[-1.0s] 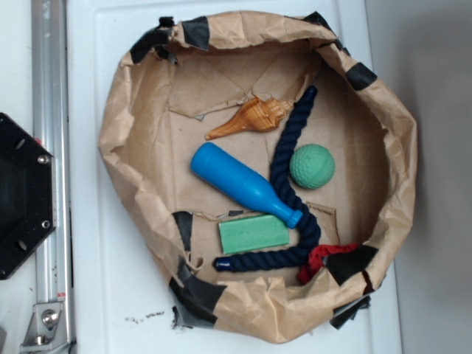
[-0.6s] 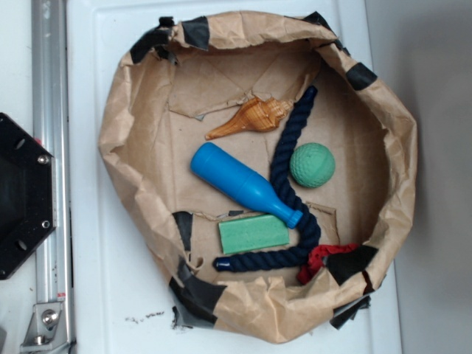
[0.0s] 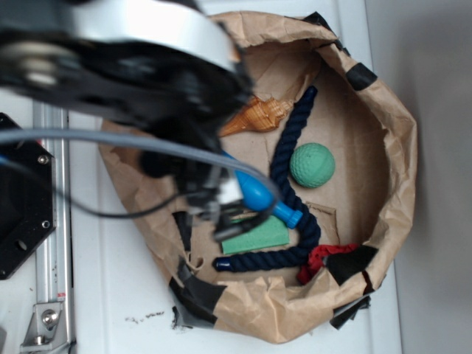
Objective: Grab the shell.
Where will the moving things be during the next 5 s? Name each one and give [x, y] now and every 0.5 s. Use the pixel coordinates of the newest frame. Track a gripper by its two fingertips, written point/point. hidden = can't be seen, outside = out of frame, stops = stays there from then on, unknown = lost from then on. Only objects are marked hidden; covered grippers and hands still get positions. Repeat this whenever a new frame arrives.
blue plastic bottle: [240, 182] [236, 185] [215, 197] [221, 185] [226, 176] [228, 173] [231, 168] [231, 168] [229, 170] [216, 173] [221, 164]
green dimpled ball: [312, 165] [312, 165] [312, 165] [313, 164] [316, 161] [316, 161] [316, 161] [316, 161] [316, 161] [318, 158] [327, 156]
dark blue rope: [288, 198] [288, 198] [288, 198] [288, 198] [288, 198] [288, 198] [288, 198] [288, 198] [288, 198] [289, 198] [298, 198]
robot's right gripper: [195, 94]/[224, 179] [256, 102]/[280, 170] [261, 97]/[273, 160] [259, 82]/[264, 142] [265, 100]/[274, 145] [260, 119]/[267, 143] [254, 121]/[261, 154] [233, 68]/[243, 135] [268, 83]/[280, 147] [280, 98]/[278, 160] [298, 105]/[293, 159]

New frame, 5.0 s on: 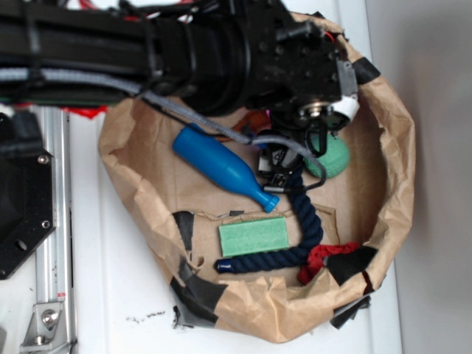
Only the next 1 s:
orange spiral shell: [260, 118] [261, 133] [261, 149]
blue plastic bottle: [221, 164] [217, 171] [213, 177]
robot's right gripper: [298, 105]/[293, 159] [298, 111]/[295, 154] [285, 123]/[287, 171]

